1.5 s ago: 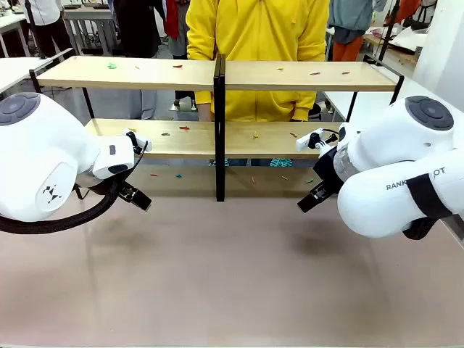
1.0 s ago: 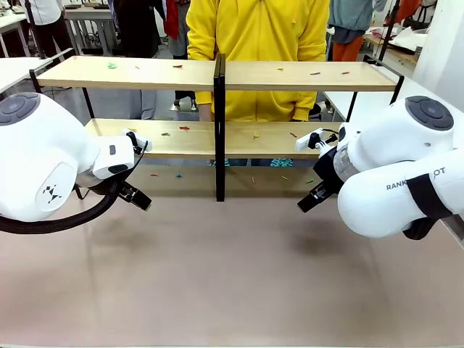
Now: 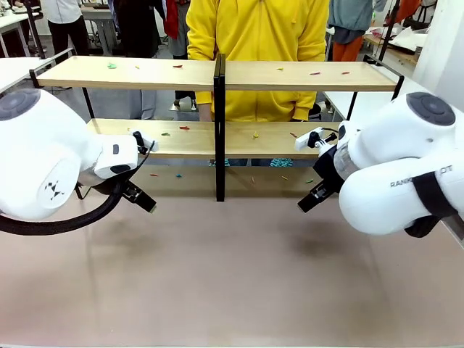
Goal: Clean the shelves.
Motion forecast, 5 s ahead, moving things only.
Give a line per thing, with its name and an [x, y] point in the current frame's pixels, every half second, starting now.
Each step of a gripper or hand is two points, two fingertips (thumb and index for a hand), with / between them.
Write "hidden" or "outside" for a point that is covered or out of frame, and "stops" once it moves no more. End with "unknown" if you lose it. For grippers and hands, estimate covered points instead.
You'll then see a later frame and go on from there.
turquoise microfiber duster: [218, 151] [219, 151] [220, 151] [226, 93] [232, 35] hidden hidden hidden hidden [191, 12] [187, 20]
hand on the left: [212, 129]/[207, 135] [211, 128]/[206, 134] [211, 128]/[206, 133] outside outside outside outside [197, 0]/[186, 0] [212, 3]/[193, 2] [219, 17]/[196, 12] [218, 24]/[195, 19]
robot's left gripper: [150, 209]/[126, 192] [84, 138]/[69, 111] outside [22, 47]/outside [45, 73]/[19, 59] [40, 78]/[14, 63] [36, 65]/[9, 49] stops
robot's right gripper: [325, 192]/[301, 209] [399, 124]/[373, 146] [461, 76]/[428, 102] [455, 70]/[423, 95] [455, 70]/[424, 94] [457, 72]/[426, 95] [457, 74]/[427, 97] [454, 78]/[424, 101] outside/[432, 82] outside/[428, 71] [461, 77]/[424, 76]

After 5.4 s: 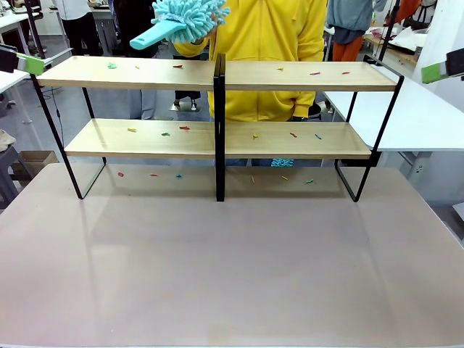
hand on the left: [216, 23]/[193, 18] [216, 22]/[193, 17] [216, 22]/[193, 17] [216, 22]/[193, 18] [215, 22]/[192, 18] [216, 24]/[194, 19] [219, 24]/[197, 20] [232, 22]/[218, 19] [226, 58]/[216, 57] [215, 105]/[207, 106] [204, 152]/[198, 155]
hand on the right: [293, 133]/[297, 139] [293, 133]/[297, 139] [293, 133]/[297, 139] [293, 133]/[297, 139] [293, 133]/[297, 139] [294, 133]/[298, 139] [296, 133]/[300, 139] [298, 133]/[302, 139] [294, 141]/[299, 146] [290, 150]/[295, 155] [285, 160]/[291, 164]
robot's left gripper: [37, 66]/[10, 50] [37, 66]/[10, 50] [78, 47]/[70, 57] outside/[123, 40] [131, 0]/[131, 47] [161, 22]/[160, 35] [175, 31]/[174, 42] [174, 35]/[173, 41] [142, 17]/[141, 24] outside outside

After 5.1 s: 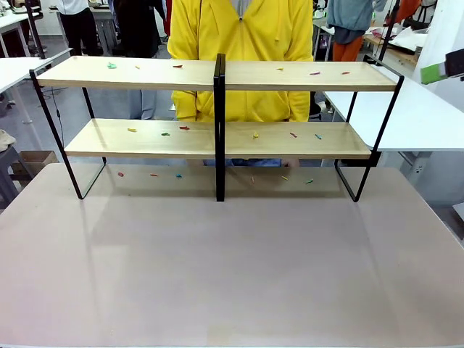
turquoise microfiber duster: hidden hidden [22, 116] [22, 136] [23, 160] [24, 185] [25, 209] [25, 219] [27, 218] [46, 188] [84, 160]
turquoise microfiber duster: hidden hidden [199, 122] [188, 126] [174, 130] [161, 135] [148, 140] [132, 145] [115, 149] [115, 147] hidden
hand on the left: [202, 161]/[196, 165] [197, 121]/[190, 124] [192, 81]/[185, 84] [183, 80]/[176, 83] [173, 90]/[166, 92] [163, 99]/[155, 102] [153, 109]/[145, 111] [138, 115]/[128, 117] [133, 118]/[121, 120] [145, 118]/[131, 119] [162, 127]/[150, 128]
hand on the right: [284, 162]/[290, 166] [292, 150]/[297, 155] [299, 138]/[304, 144] [298, 135]/[302, 141] [294, 135]/[298, 140] [290, 134]/[295, 140] [286, 134]/[291, 139] [284, 133]/[289, 139] [283, 133]/[288, 138] [283, 133]/[287, 139] [282, 140]/[286, 145]
robot's left gripper: outside outside outside outside outside outside outside outside outside outside [44, 203]/[40, 205]

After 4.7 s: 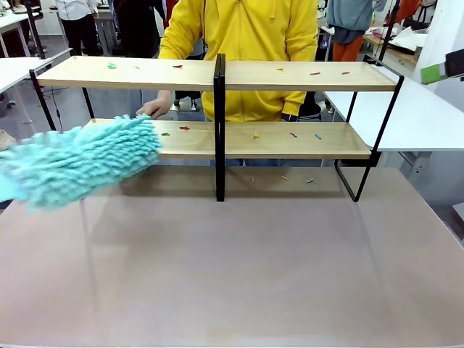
turquoise microfiber duster: [58, 168] [101, 155] [143, 141] [171, 134] [159, 134] [127, 134] [101, 139] [86, 146] [71, 154] [40, 180] [16, 202]
turquoise microfiber duster: [120, 145] hidden hidden hidden hidden [222, 132] [246, 101] [250, 106] [254, 110] [287, 113] [318, 115]
folded green paper scrap: [165, 134] hidden hidden hidden hidden hidden hidden hidden hidden hidden [63, 225]
red paper scrap: [184, 128] hidden hidden hidden hidden hidden hidden hidden hidden hidden [77, 201]
crumpled yellow paper scrap: [255, 135] [255, 135] [255, 135] [255, 135] [255, 135] [255, 135] [256, 135] [261, 136] [265, 136] hidden hidden
hand on the left: [152, 117]/[138, 117] [169, 134]/[158, 135] [186, 151]/[178, 153] [196, 161]/[190, 164] [200, 147]/[193, 151] [211, 108]/[204, 112] [224, 69]/[218, 73] [241, 66]/[234, 71] [257, 64]/[250, 70] [278, 74]/[274, 85] [299, 84]/[296, 97]
hand on the right: [283, 133]/[287, 139] [281, 144]/[286, 149] [280, 155]/[284, 159] [280, 161]/[284, 165] [282, 151]/[286, 156] [287, 135]/[291, 141] [295, 133]/[299, 139] [296, 133]/[300, 139] [297, 133]/[301, 138] [299, 133]/[304, 138] [302, 133]/[307, 138]
robot's left gripper: outside [77, 184]/[73, 186] [135, 171]/[131, 172] [152, 172]/[148, 172] [145, 164]/[140, 165] [115, 165]/[110, 166] [94, 169]/[88, 170] [90, 169]/[84, 170] [65, 196]/[58, 197] outside outside

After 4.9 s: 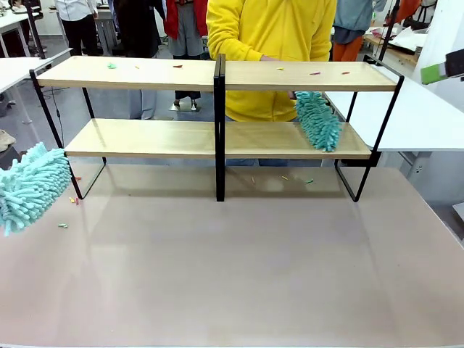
turquoise microfiber duster: [16, 202] [16, 202] [20, 200] [50, 189] [92, 159] [55, 81] [0, 7] hidden hidden [29, 51] [129, 280]
turquoise microfiber duster: [313, 115] [337, 116] [339, 113] [289, 122] [228, 152] hidden hidden hidden hidden [239, 150] [268, 69]
hand on the left: [296, 83]/[293, 96] [313, 88]/[310, 99] [310, 90]/[306, 99] [266, 102]/[261, 109] [217, 135]/[212, 140] [209, 161]/[203, 165] [205, 161]/[199, 165] [210, 161]/[204, 165] [213, 143]/[207, 148] [216, 125]/[211, 130] [238, 62]/[232, 68]
hand on the right: [302, 133]/[306, 138] [305, 133]/[309, 138] [308, 133]/[312, 139] [308, 135]/[313, 141] [303, 144]/[308, 149] [292, 161]/[298, 165] [291, 161]/[296, 165] [293, 161]/[298, 165] [298, 161]/[303, 165] [303, 161]/[307, 165] [310, 157]/[315, 161]
robot's left gripper: outside outside outside [2, 233]/outside [50, 208]/[46, 207] outside outside outside outside outside outside

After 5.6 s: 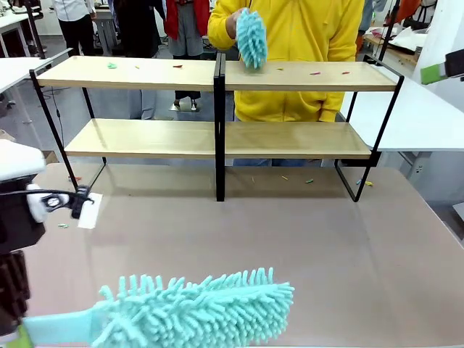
turquoise microfiber duster: [152, 317] [199, 278] [219, 255] [227, 235] [235, 216] [239, 202] [241, 190] [251, 184] [267, 184] [283, 186] [293, 189]
turquoise microfiber duster: [249, 37] [277, 46] [324, 52] [341, 55] [358, 57] [369, 42] [377, 22] [324, 89] hidden hidden hidden
yellow paper scrap: [280, 69] [292, 70] hidden hidden hidden hidden hidden hidden hidden hidden hidden
magenta paper scrap: [315, 73] [315, 73] hidden hidden hidden hidden [367, 188] stops
small red paper scrap: [345, 72] [345, 72] [347, 72] hidden hidden hidden [376, 197] stops
hand on the left: [246, 10]/[239, 26] [278, 15]/[271, 28] [312, 25]/[306, 39] [327, 28]/[321, 41] [342, 30]/[336, 44] [344, 28]/[337, 41] [342, 24]/[336, 38] [282, 68]/[276, 78] [225, 120]/[220, 126] [212, 141]/[207, 146] [210, 149]/[204, 154]
hand on the right: [310, 156]/[315, 160] [310, 156]/[315, 160] [312, 157]/[317, 161] [315, 155]/[319, 159] [318, 153]/[322, 158] [317, 154]/[321, 159] [315, 156]/[320, 160] [313, 154]/[318, 159] [303, 157]/[309, 161] [297, 160]/[302, 163] [295, 159]/[300, 163]
robot's left gripper: outside [138, 326]/[134, 322] [186, 305]/[181, 303] [190, 308]/[184, 305] [233, 262]/[227, 262] [238, 244]/[232, 244] [242, 230]/[237, 230] [252, 218]/[247, 218] [266, 214]/[261, 214] [274, 217]/[270, 216] [270, 225]/[266, 223]

